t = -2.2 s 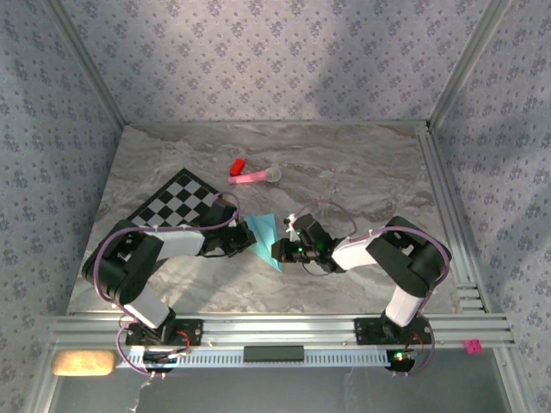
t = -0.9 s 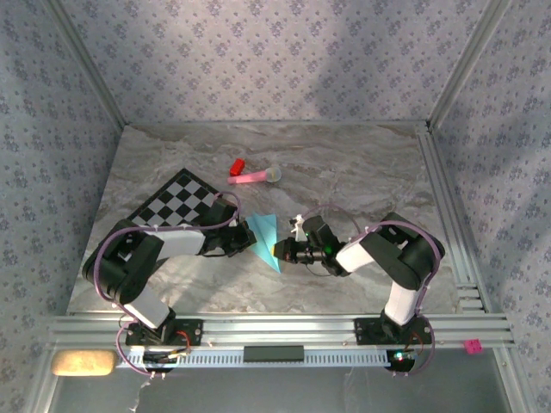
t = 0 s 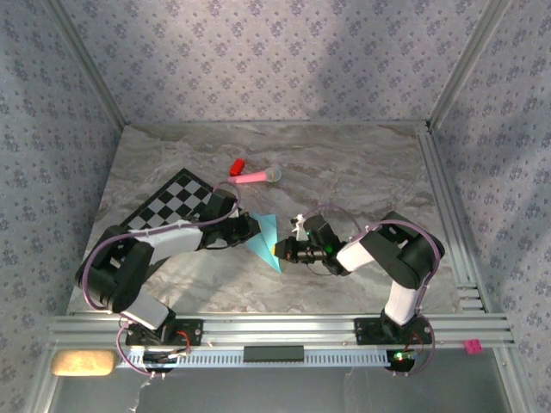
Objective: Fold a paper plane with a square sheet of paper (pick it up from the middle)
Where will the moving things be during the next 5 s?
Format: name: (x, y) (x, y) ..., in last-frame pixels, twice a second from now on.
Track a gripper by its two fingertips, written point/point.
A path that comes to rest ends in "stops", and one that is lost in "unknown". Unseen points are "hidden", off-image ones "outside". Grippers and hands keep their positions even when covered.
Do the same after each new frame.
robot's left gripper: (258, 232)/(260, 231) (268, 234)/(270, 233) stops
robot's right gripper: (273, 251)/(273, 251) (273, 251)/(273, 251) (273, 251)/(273, 251) (273, 251)/(274, 251) (274, 251)/(274, 251) (276, 254)/(278, 255) (277, 255)/(278, 255) (276, 256)/(278, 257) (276, 260)/(279, 261) (279, 263)/(280, 263) (281, 266)/(282, 266)

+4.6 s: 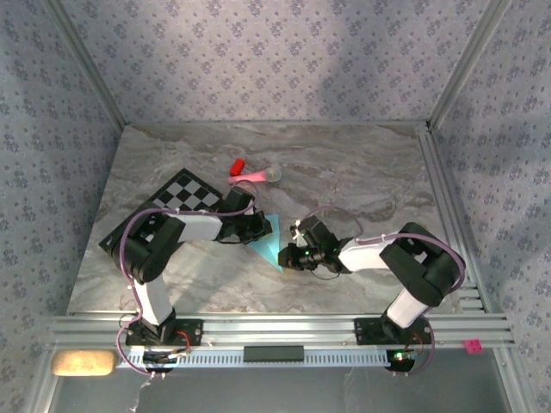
robot's right gripper: (278, 263)/(280, 263) (281, 266)/(282, 266) (282, 267)/(283, 267) (286, 268)/(291, 269) (271, 256)/(271, 256) (274, 261)/(274, 261) (274, 262)/(275, 262) (275, 262)/(275, 262) (275, 262)/(275, 262) (276, 260)/(277, 261) (274, 257)/(275, 257)

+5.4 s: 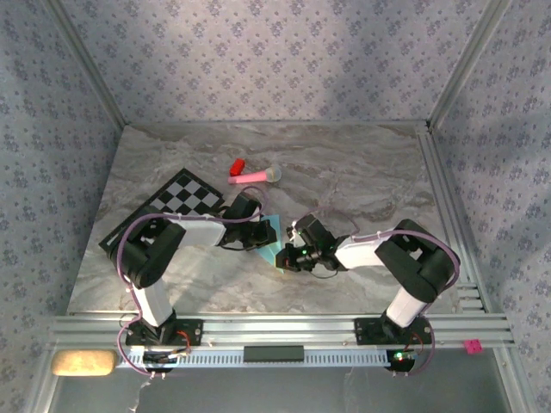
robot's left gripper: (274, 240)/(275, 240) (274, 240)/(275, 239) (274, 239)/(275, 238) (274, 239)/(275, 238) (274, 238)/(275, 238) (274, 235)/(275, 234) (273, 238)/(273, 238) (266, 227)/(267, 227) (257, 218)/(258, 218) (254, 210)/(256, 209) (277, 227)/(279, 227)
robot's right gripper: (275, 265)/(275, 265) (280, 274)/(280, 274) (276, 251)/(276, 251) (274, 253)/(274, 253) (276, 255)/(276, 255) (278, 255)/(278, 255) (278, 256)/(278, 256) (279, 255)/(279, 256) (281, 256)/(281, 256) stops

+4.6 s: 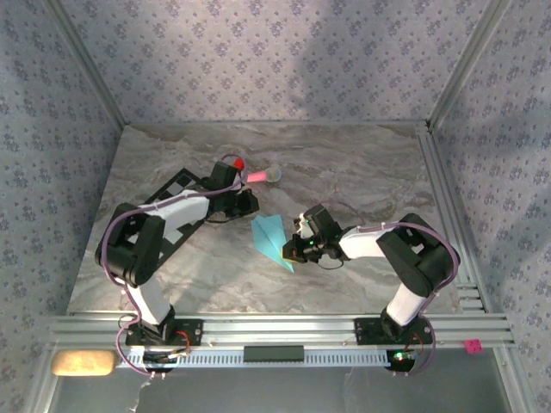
robot's left gripper: (256, 209)/(258, 208) (273, 233)/(275, 232) (272, 233)/(274, 233) (273, 232)/(274, 231) (273, 232)/(274, 232) (273, 232)/(274, 232) (272, 232)/(274, 231) (272, 232)/(274, 231) (272, 226)/(275, 225) (277, 245)/(278, 244) (269, 232)/(269, 232)
robot's right gripper: (283, 257)/(283, 257) (283, 258)/(283, 258) (285, 258)/(285, 258) (275, 247)/(275, 247) (280, 255)/(280, 256) (292, 271)/(292, 271) (292, 261)/(292, 261) (285, 254)/(285, 254) stops

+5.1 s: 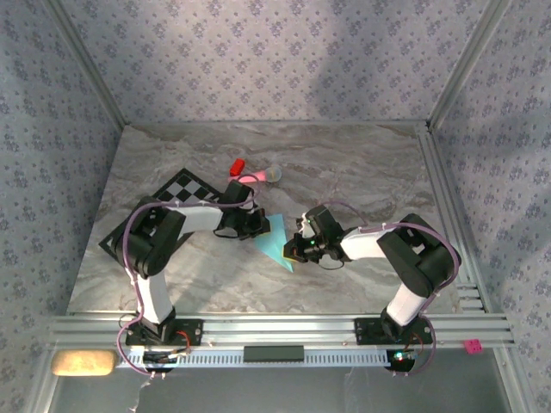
robot's left gripper: (269, 231)/(269, 231) (262, 222)/(263, 222) (252, 214)/(253, 213) (269, 220)/(270, 219) (270, 236)/(271, 236) stops
robot's right gripper: (284, 256)/(284, 256) (284, 256)/(284, 256) (284, 258)/(284, 258) (284, 258)/(284, 258) (286, 261)/(286, 261) (298, 276)/(299, 276) (300, 270)/(307, 273) (297, 268)/(304, 273) (293, 267)/(299, 271) (291, 269)/(296, 272) (289, 268)/(295, 272)

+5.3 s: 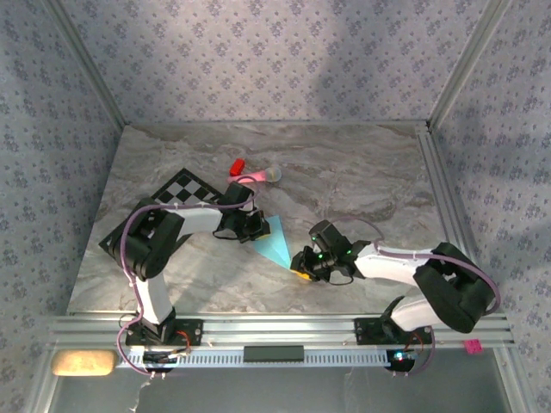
light blue folded paper: (272, 241) (271, 241) (271, 241) (271, 241) (271, 241) (271, 241) (271, 241) (292, 223) (313, 209) (326, 214) (300, 236)
robot's left gripper: (268, 234)/(270, 234) (268, 222)/(270, 220) (265, 227)/(267, 226) (265, 227)/(267, 226) (265, 227)/(267, 227) (265, 227)/(267, 227) (265, 227)/(267, 226) (261, 215)/(270, 210) (236, 217)/(247, 211) (205, 215)/(218, 207) (193, 220)/(206, 211)
robot's right gripper: (292, 269)/(298, 272) (292, 268)/(298, 271) (290, 268)/(297, 272) (289, 268)/(295, 272) (285, 263)/(291, 268) (285, 260)/(291, 264) (287, 259)/(289, 261) (296, 256)/(296, 256) (331, 231)/(331, 231) (345, 234)/(345, 234) (300, 257)/(302, 256)

